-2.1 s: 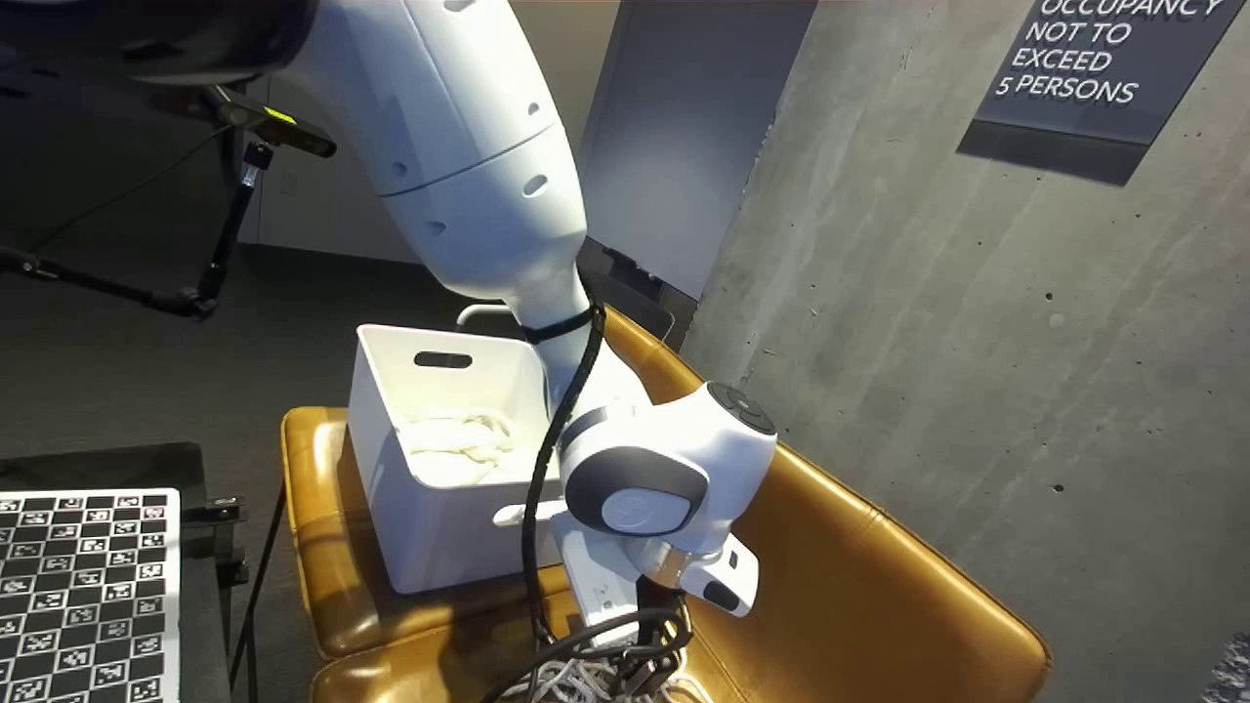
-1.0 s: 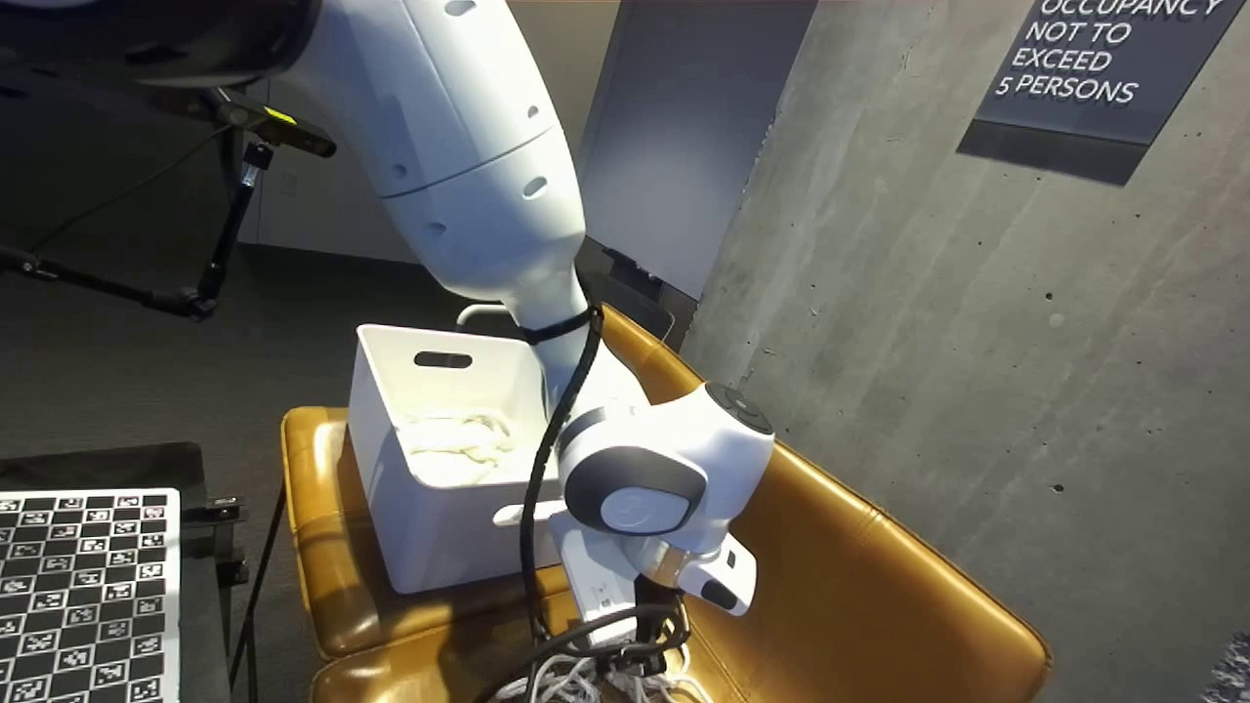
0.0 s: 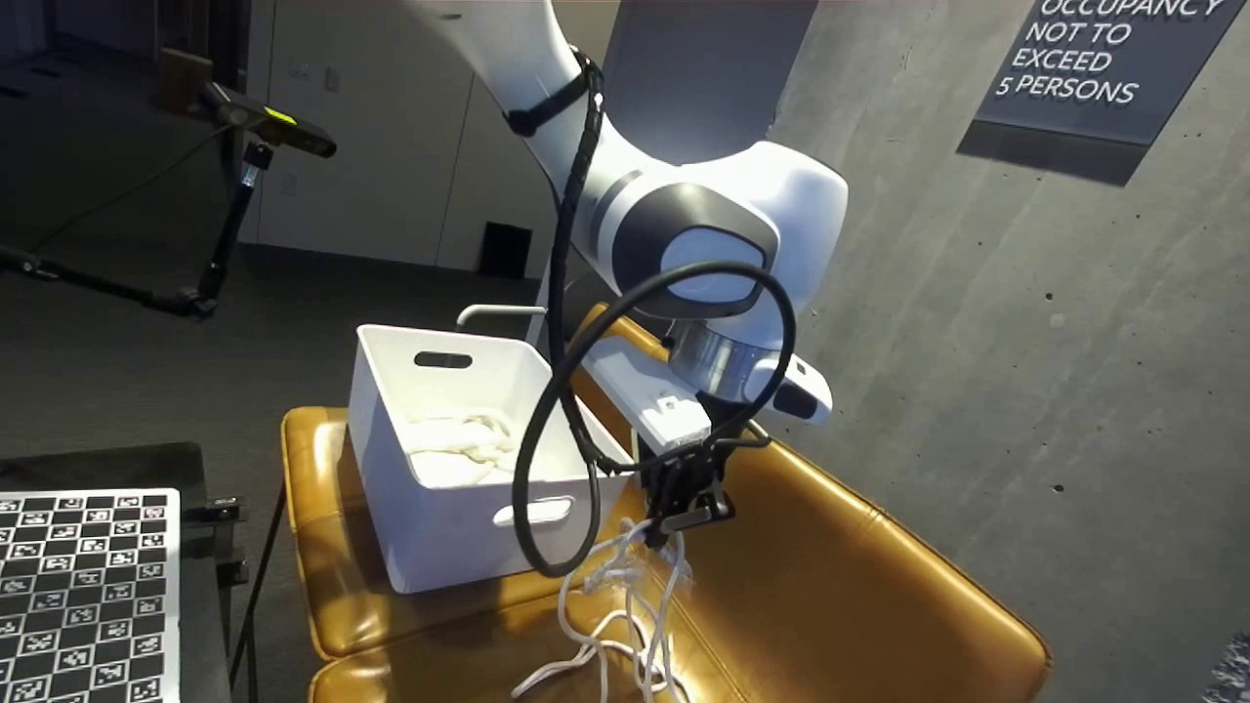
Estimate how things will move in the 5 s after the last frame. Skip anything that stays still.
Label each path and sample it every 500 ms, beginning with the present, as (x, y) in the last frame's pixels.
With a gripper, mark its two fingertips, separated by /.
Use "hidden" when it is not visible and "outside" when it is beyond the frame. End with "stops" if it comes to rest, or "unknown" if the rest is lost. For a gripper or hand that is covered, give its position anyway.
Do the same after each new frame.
white rope: (613, 617) (597, 655) (592, 674) (590, 682) stops
gripper: (655, 543)/(652, 539) (631, 613)/(628, 608) (623, 647)/(607, 618) (603, 674)/(591, 651) outside/(549, 696) outside outside outside outside outside outside

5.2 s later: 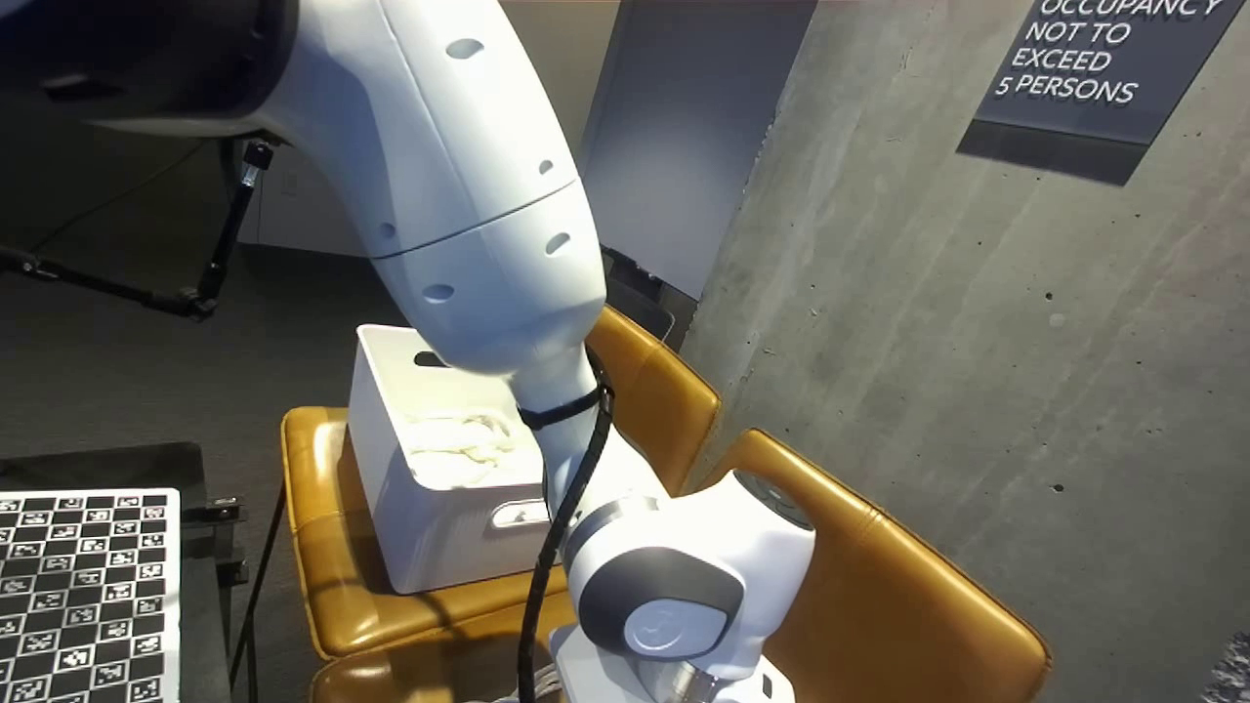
white rope: (590, 685) (590, 685) (590, 685) (591, 683) (602, 661) (601, 586) (587, 520) (569, 476) (544, 459) (522, 460) (504, 458)
gripper: outside outside outside outside (658, 638)/(656, 635) (654, 421)/(652, 420) (611, 272)/(609, 271) (543, 177)/(541, 176) (462, 130)/(461, 130) (427, 167)/(425, 167) (403, 190)/(402, 189)

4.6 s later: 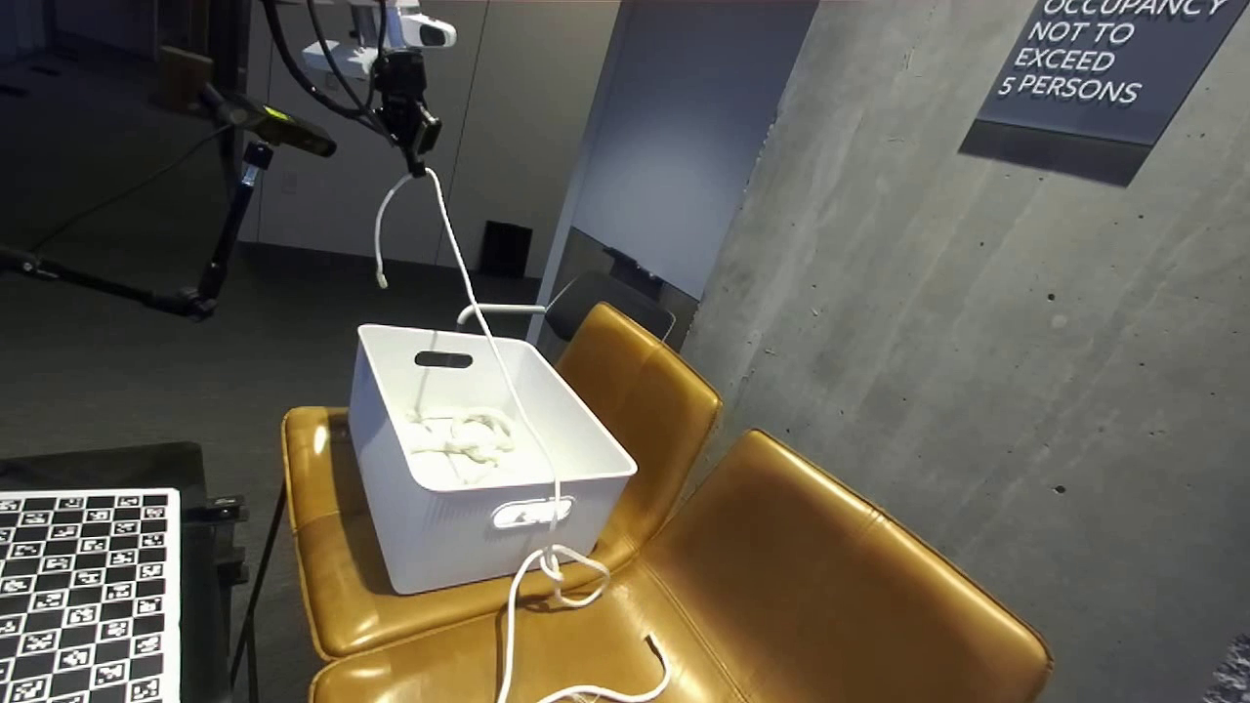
white rope: (518, 461) (501, 457) (505, 455) (511, 453) (522, 476) (510, 491) (508, 512) (519, 532) stops
gripper: (420, 174)/(419, 174) (404, 191)/(403, 191) (433, 177)/(432, 176) (488, 171)/(487, 171) (528, 241)/(528, 240) (499, 287)/(498, 286) (493, 341)/(488, 337) (533, 374)/(506, 354) (565, 425)/(513, 395) (584, 447)/(520, 431) (588, 481)/(522, 470)

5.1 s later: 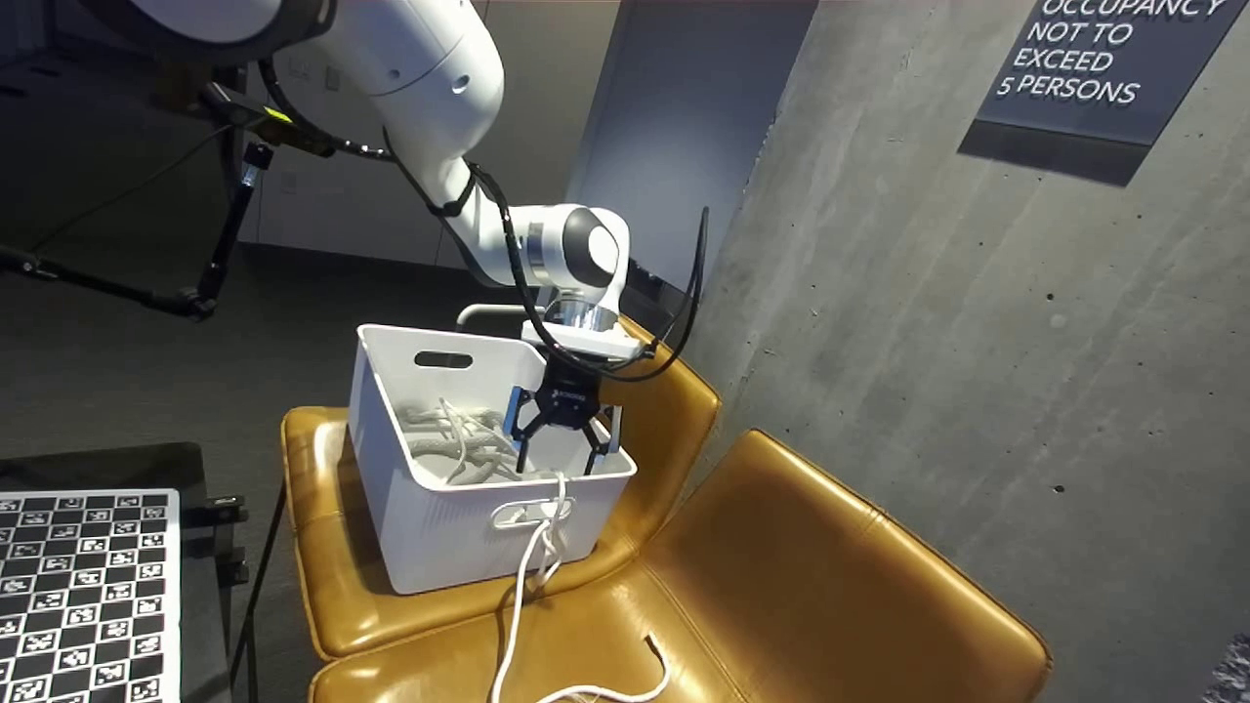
white rope: (520, 533) (522, 532) (532, 524) (546, 489) (531, 467) (518, 477) (514, 494) (514, 519) stops
gripper: (585, 484)/(523, 473) (549, 495)/(525, 491) (537, 458)/(535, 458) (538, 312)/(536, 312) (524, 254)/(522, 253) (503, 268)/(501, 267) (498, 331)/(496, 330) (532, 387)/(504, 376) (575, 420)/(517, 401) (587, 448)/(521, 431) (553, 468)/(485, 456)

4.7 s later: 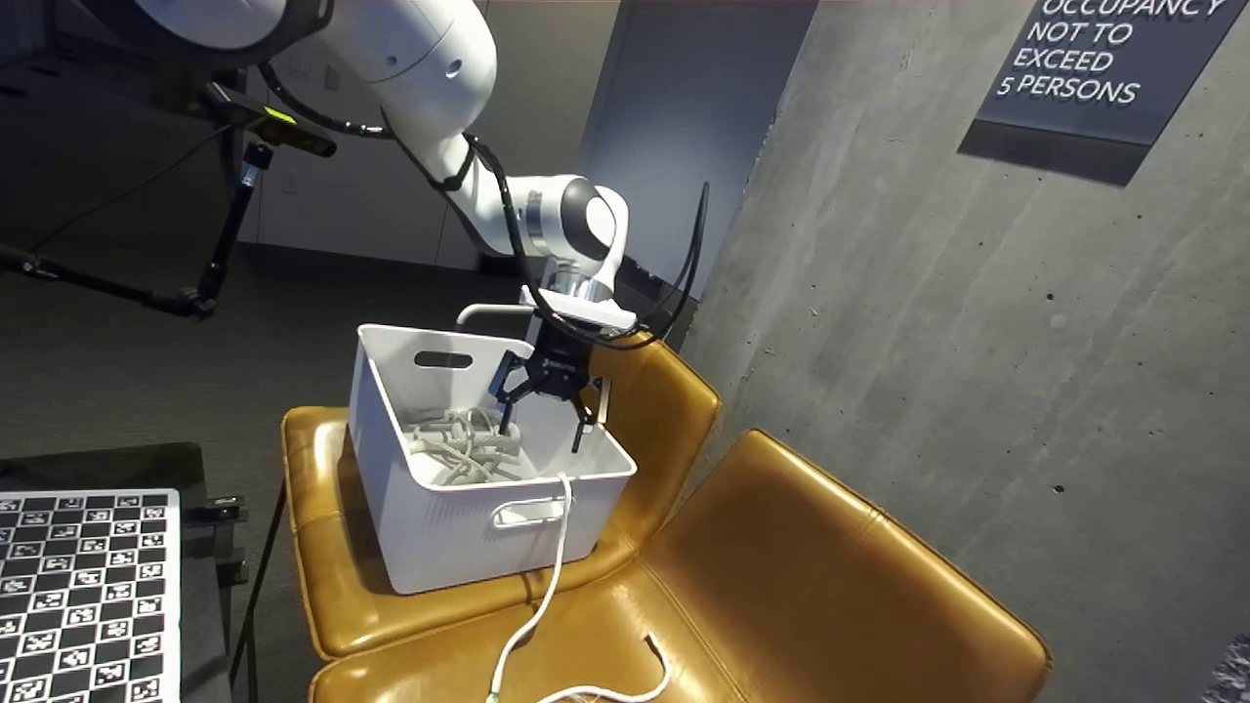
white rope: (514, 519) (512, 521) (510, 523) (499, 532) (488, 541) (486, 537) (486, 499) (478, 436) (462, 437) (445, 519) (445, 519)
white plastic bin: (482, 461) (482, 461) (482, 461) (480, 474) (480, 494) (485, 520) stops
gripper: (574, 452)/(507, 436) (556, 475)/(488, 465) (544, 503)/(493, 498) (510, 531)/(500, 530) (473, 554)/(472, 554) (506, 492)/(505, 492) (527, 436)/(526, 436) (535, 278)/(534, 278) (530, 351)/(519, 349) (557, 517)/(500, 493) (596, 523)/(522, 476)

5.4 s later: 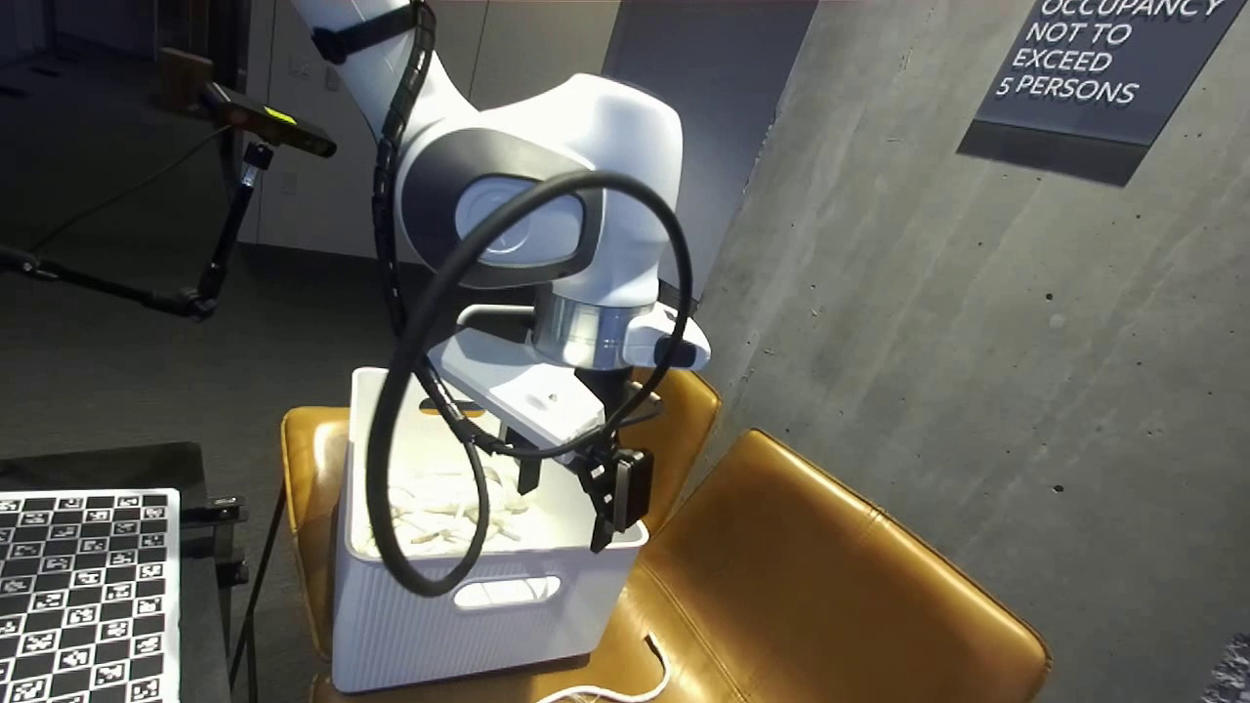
white rope: (445, 519) (445, 519) (447, 509) (450, 498) (452, 488) (454, 480) (456, 471) stops
white plastic bin: (481, 529) (481, 529) (481, 518) (481, 507) (480, 496) (479, 487) (477, 479) stops
gripper: (599, 545)/(530, 494) (573, 590)/(521, 543) (539, 609)/(523, 593) (552, 574)/(547, 569) (561, 548)/(556, 544) (562, 530)/(557, 526) (566, 523)/(538, 498) (620, 481)/(573, 435) (693, 580)/(640, 503) outside/(666, 639) outside

